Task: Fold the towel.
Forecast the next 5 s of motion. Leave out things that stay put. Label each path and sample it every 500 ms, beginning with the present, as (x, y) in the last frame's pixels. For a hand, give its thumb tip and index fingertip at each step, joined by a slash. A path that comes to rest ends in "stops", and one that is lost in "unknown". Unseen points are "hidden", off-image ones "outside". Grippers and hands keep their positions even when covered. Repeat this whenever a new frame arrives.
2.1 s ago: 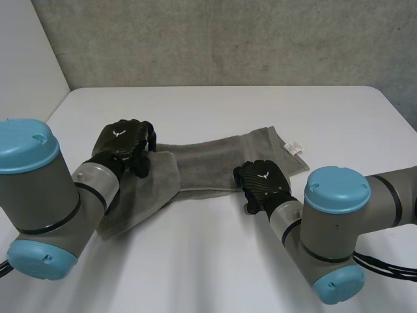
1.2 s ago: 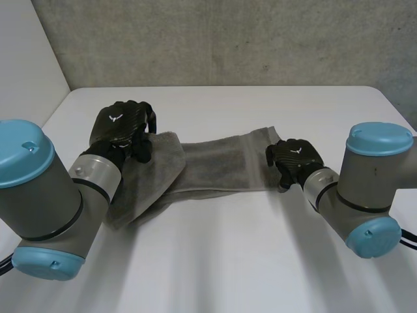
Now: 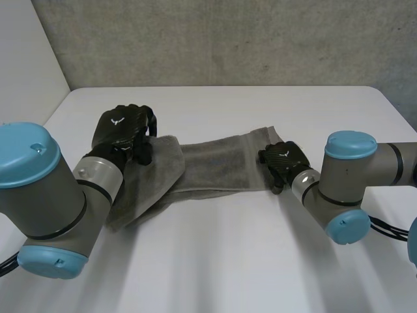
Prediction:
grey towel: (195, 171) (195, 171) (211, 132) (225, 134) (212, 209) (212, 197) (219, 150) (227, 102) (226, 104) (214, 170) (212, 178)
left black robot hand: (146, 161)/(153, 136) (146, 162)/(154, 138) (133, 110)/(143, 80) (133, 108)/(150, 73) (157, 200)/(182, 150) (156, 185)/(180, 119) (140, 126)/(158, 75) (125, 66)/(136, 31) (120, 79)/(132, 49) (131, 183)/(151, 144) (148, 228)/(167, 178)
right black robot hand: (276, 190)/(262, 161) (275, 171)/(262, 145) (275, 162)/(263, 142) outside (329, 176)/(314, 151) (336, 158)/(321, 135) (356, 99)/(343, 82) (376, 41)/(365, 29) (368, 59)/(356, 46) (325, 175)/(306, 150) (338, 182)/(325, 155)

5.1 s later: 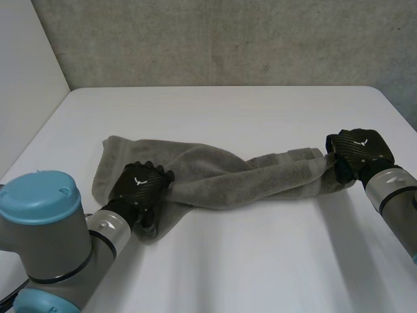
grey towel: (212, 178) (212, 183) (214, 184) (218, 174) (229, 156) (239, 137) (237, 125) (228, 148) (218, 115) (217, 154) (215, 186)
left black robot hand: (150, 233)/(169, 182) (156, 242)/(173, 199) (137, 252)/(155, 214) (142, 233)/(156, 197) (139, 193)/(149, 159) (136, 153)/(142, 122) (122, 99)/(130, 63) (141, 147)/(147, 120) (136, 139)/(143, 106) (138, 157)/(151, 117) (140, 187)/(158, 137)
right black robot hand: (342, 179)/(330, 153) (352, 172)/(341, 145) (359, 169)/(349, 143) (356, 170)/(345, 144) (370, 139)/(360, 112) (384, 107)/(374, 79) outside (336, 109)/(321, 83) (330, 120)/(316, 93) (328, 156)/(313, 131) (327, 185)/(312, 160)

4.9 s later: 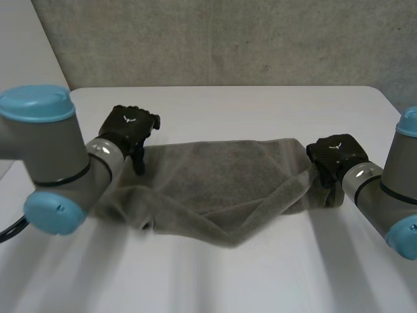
grey towel: (216, 186) (211, 186) (210, 186) (210, 186) (212, 183) (213, 181) (218, 179) (223, 177) (216, 105) (207, 167) (205, 177)
left black robot hand: (139, 172)/(157, 127) (139, 232)/(156, 178) (134, 263)/(152, 212) (128, 280)/(146, 235) (138, 207)/(148, 181) (137, 199)/(145, 176) (127, 171)/(136, 149) (117, 142)/(128, 123) (106, 80)/(113, 59) (116, 186)/(126, 160) (109, 211)/(121, 181)
right black robot hand: (326, 185)/(311, 160) (327, 186)/(312, 161) (326, 187)/(311, 162) (325, 188)/(310, 162) (323, 191)/(308, 165) (323, 192)/(308, 166) (339, 149)/(323, 121) (356, 106)/(338, 76) outside (335, 178)/(317, 151) (342, 192)/(325, 164)

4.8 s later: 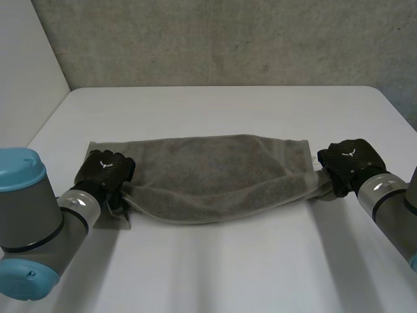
grey towel: (205, 177) (203, 176) (202, 173) (212, 173) (225, 185) (225, 167) (225, 123) (229, 93) (239, 144) (249, 195) (252, 195)
left black robot hand: (117, 210)/(129, 181) (96, 212)/(110, 181) (78, 217)/(93, 183) (63, 205)/(87, 166) (94, 191)/(117, 164) (105, 156)/(125, 132) (105, 109)/(119, 84) (100, 87)/(111, 61) (111, 136)/(125, 111) (122, 184)/(139, 160) (132, 178)/(146, 157)
right black robot hand: (340, 193)/(323, 166) (346, 190)/(329, 162) (351, 186)/(334, 158) (382, 171)/(360, 136) (370, 171)/(347, 147) (358, 144)/(341, 120) (358, 96)/(346, 69) (372, 70)/(360, 39) (381, 125)/(366, 97) (391, 180)/(373, 155) (380, 178)/(367, 153)

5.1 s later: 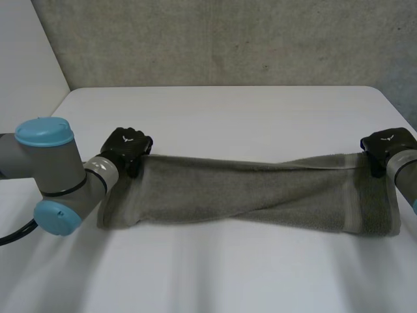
grey towel: (253, 192) (251, 192) (248, 186) (247, 188) (248, 196) (246, 199) (246, 198) (248, 197) (266, 193) (287, 194) (263, 197)
left black robot hand: (134, 174)/(147, 153) (125, 162)/(136, 143) (124, 158)/(135, 139) (122, 161)/(133, 140) (119, 166)/(130, 145) (125, 176)/(142, 133) (120, 186)/(138, 138) (121, 211)/(141, 163) (123, 216)/(144, 169) (121, 206)/(142, 156) (128, 182)/(149, 129)
right black robot hand: (377, 174)/(365, 150) (376, 182)/(363, 158) (369, 178)/(354, 154) (372, 181)/(354, 156) (382, 188)/(361, 163) (378, 201)/(359, 156) (387, 198)/(368, 146) (379, 238)/(358, 196) (403, 205)/(386, 175) outside (253, 160)/(226, 129)

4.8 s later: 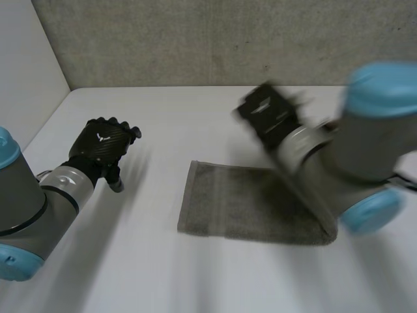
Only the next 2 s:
grey towel: (270, 192) (252, 203) (252, 203) (243, 204) (234, 205)
left black robot hand: (118, 188)/(138, 136) (144, 173)/(165, 118) (201, 205)/(222, 156) (181, 186)/(195, 133) (160, 167)/(168, 109)
right black robot hand: (268, 146)/(241, 117) (229, 181)/(203, 147) (324, 237)/(302, 202) (294, 217)/(268, 172) (264, 196)/(234, 143)

